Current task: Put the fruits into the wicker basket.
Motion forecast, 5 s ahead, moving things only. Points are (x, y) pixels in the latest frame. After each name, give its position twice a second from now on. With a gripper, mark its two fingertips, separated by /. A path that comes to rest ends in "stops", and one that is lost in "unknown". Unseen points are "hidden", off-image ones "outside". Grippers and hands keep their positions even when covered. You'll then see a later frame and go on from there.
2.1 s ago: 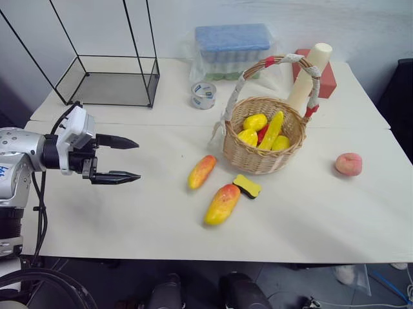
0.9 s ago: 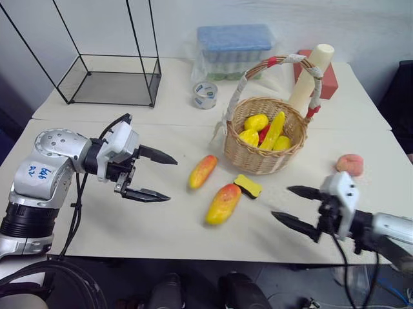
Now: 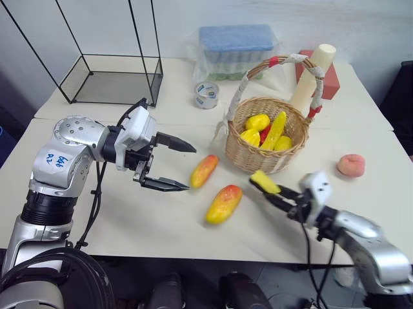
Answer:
yellow and black eraser: (265, 183) (393, 220) (389, 225) (391, 228) stops
slim red-yellow mango: (202, 172) (202, 172) (205, 172) (209, 173) (213, 173) (234, 150) (276, 128) (284, 137) (283, 140) stops
large red-yellow mango: (223, 205) (223, 205) (223, 205) (223, 205) (223, 205) (223, 205) (223, 205) (223, 205) (224, 205) (225, 196) (235, 154)
left gripper: (197, 151)/(190, 188) (208, 147)/(204, 185) (210, 151)/(212, 180) (210, 161)/(215, 180) (209, 171)/(218, 180) (228, 147)/(237, 158) (256, 117)/(269, 130) (222, 140)/(235, 155) (207, 185)/(215, 198) (223, 193)/(231, 203) (231, 152)/(240, 162)
right gripper: (263, 194)/(274, 185) (383, 227)/(400, 225) (351, 213)/(370, 202) (321, 196)/(340, 171) (292, 180)/(310, 140) (299, 175)/(321, 140) (308, 171)/(334, 139) (313, 178)/(338, 147) (313, 186)/(338, 155) (307, 187)/(332, 156) (303, 186)/(327, 154)

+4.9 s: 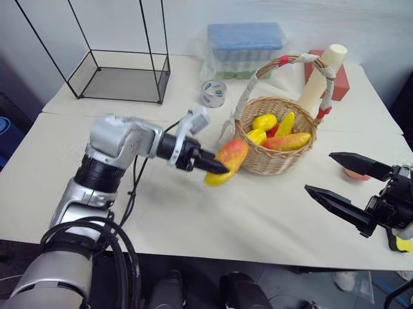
slim red-yellow mango: (283, 140) (283, 140) (283, 140) (273, 137) stops
large red-yellow mango: (226, 162) (268, 123) (263, 127) (252, 124) stops
pink peach: (349, 164) (349, 164) (349, 164) (349, 164) (353, 157) (352, 145) (357, 144) (355, 140) stops
left gripper: (222, 160)/(230, 171) (269, 121)/(279, 127) (243, 115)/(254, 138) (243, 133)/(237, 173) (235, 120)/(234, 160) (235, 115)/(234, 154) (234, 111)/(234, 149) (234, 107)/(235, 147) (233, 105)/(236, 145) (233, 104)/(236, 144) (232, 103)/(234, 141)
right gripper: (305, 187)/(328, 154) (297, 181)/(323, 151) (351, 192)/(386, 176) (352, 171)/(384, 166) (339, 159)/(365, 160) (347, 165)/(368, 161) (356, 145)/(374, 138) (348, 138)/(368, 136) (343, 134)/(364, 134) (347, 134)/(367, 134) (345, 139)/(367, 136)

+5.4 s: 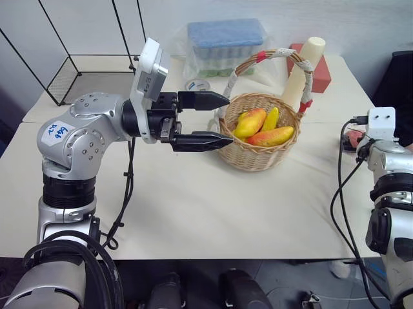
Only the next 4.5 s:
slim red-yellow mango: (273, 137) (273, 137) (273, 137) (273, 137) (273, 137) (273, 137) (275, 133) (304, 139) (341, 148) (370, 156)
large red-yellow mango: (252, 124) (252, 124) (252, 124) (252, 124) (252, 124) (252, 124) (254, 116) (286, 120) (325, 126) (357, 131)
pink peach: (356, 141) (353, 140) (339, 117) (279, 120) (264, 131) (264, 134) (262, 127) (288, 129) (321, 135) (348, 139)
wicker basket: (265, 130) (265, 130) (265, 130) (265, 130) (265, 130) (265, 130) (265, 121) (293, 126) (328, 134) (357, 140)
left gripper: (230, 102)/(234, 140) (231, 101)/(235, 141) (207, 109)/(214, 141) (200, 105)/(208, 133) (201, 104)/(209, 132) (209, 98)/(217, 128) (211, 95)/(219, 127) (215, 96)/(222, 128) (220, 96)/(226, 129) (226, 97)/(230, 129)
right gripper: (343, 144)/(367, 138) (345, 142)/(365, 137) (333, 121)/(351, 116) (274, 125)/(291, 118) (280, 123)/(307, 110) (288, 103)/(313, 98) (298, 102)/(312, 100) (333, 116)/(343, 114) (373, 133)/(382, 128) outside

